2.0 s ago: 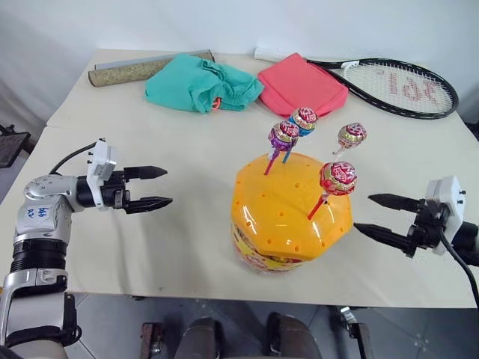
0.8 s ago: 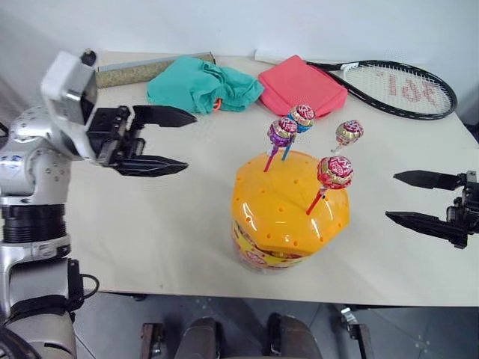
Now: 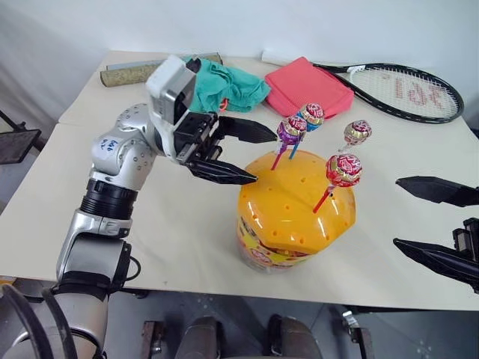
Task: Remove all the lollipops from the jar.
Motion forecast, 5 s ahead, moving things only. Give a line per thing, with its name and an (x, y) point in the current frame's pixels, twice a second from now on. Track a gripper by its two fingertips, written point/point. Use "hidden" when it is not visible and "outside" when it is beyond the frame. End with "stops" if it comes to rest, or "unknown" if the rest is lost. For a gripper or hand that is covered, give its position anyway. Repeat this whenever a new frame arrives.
purple lollipop: (290, 138) (290, 138) (272, 71) (205, 107) (159, 176) (147, 165) hidden hidden hidden hidden (150, 153)
blue lollipop: (308, 126) (308, 126) (308, 124) (308, 125) (309, 125) (309, 125) (311, 119) (313, 111) (316, 103) (234, 125) (129, 172)
left gripper: (278, 138)/(257, 179) (285, 153)/(279, 171) (279, 94)/(278, 102) (204, 117)/(202, 120) (156, 181)/(156, 184) (165, 127)/(184, 151) (223, 113)/(234, 134) (271, 111)/(275, 125) (318, 109)/(317, 116) (237, 129)/(235, 134) (132, 173)/(131, 176)
right gripper: (395, 182)/(393, 241) (412, 175)/(399, 232) (423, 161)/(407, 218) (416, 157)/(402, 212) (402, 155)/(390, 207) (401, 150)/(389, 201) (410, 155)/(394, 208) (421, 163)/(400, 217) (432, 171)/(406, 226) (421, 161)/(399, 214) (406, 151)/(391, 203)

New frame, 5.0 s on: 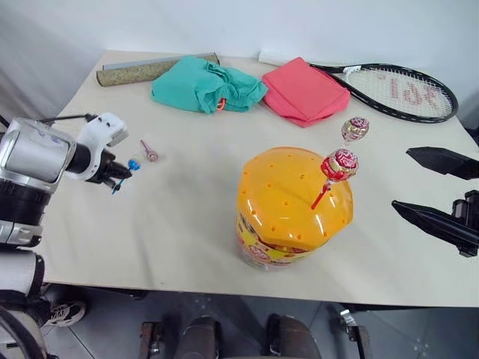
blue lollipop: (129, 172) (127, 180) (125, 188) (119, 192) (118, 192) hidden (123, 191) (119, 192) (118, 193) (117, 194) hidden
red lollipop: (336, 174) (338, 174) (339, 174) (331, 172) (336, 169) (371, 133) (453, 83) (419, 171) (402, 212) (396, 214) (398, 215)
gold and pink lollipop with white stick: (352, 136) (353, 136) (354, 136) (346, 135) (348, 134) (347, 132) (353, 135) (348, 135) (346, 135) (344, 135) (350, 126)
left gripper: (132, 173)/(131, 176) (163, 151)/(168, 164) (194, 129)/(205, 153) (209, 128)/(204, 168) (203, 157)/(193, 199) (209, 155)/(195, 203) (199, 146)/(190, 188) (188, 146)/(179, 187) (187, 147)/(178, 189) (190, 144)/(181, 186) (193, 147)/(183, 190)
right gripper: (406, 151)/(391, 203) (395, 155)/(383, 208) (385, 159)/(375, 213) (340, 162)/(326, 219) (301, 162)/(297, 202) (328, 157)/(328, 163) (414, 104)/(412, 110) (401, 187)/(400, 190) (398, 203)/(391, 211) (403, 151)/(381, 174) (355, 136)/(344, 154)

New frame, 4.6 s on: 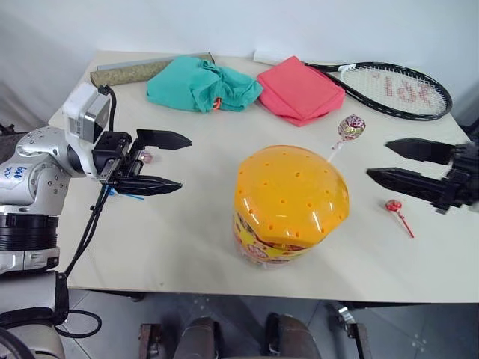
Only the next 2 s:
purple lollipop: (144, 153) (144, 153) (144, 153) (137, 155) (132, 156)
red lollipop: (398, 215) (398, 215) (398, 215) (394, 211) (391, 209)
gold and pink lollipop with white stick: (347, 135) (351, 124) (366, 100) (400, 147) (427, 185)
left gripper: (192, 143)/(183, 185) (194, 147)/(183, 191) (196, 151)/(185, 195) (194, 159)/(184, 204) (193, 165)/(183, 210)
right gripper: (385, 144)/(366, 172) (348, 134)/(339, 150) (328, 111)/(326, 117) (376, 154)/(375, 159) (415, 188)/(415, 191)

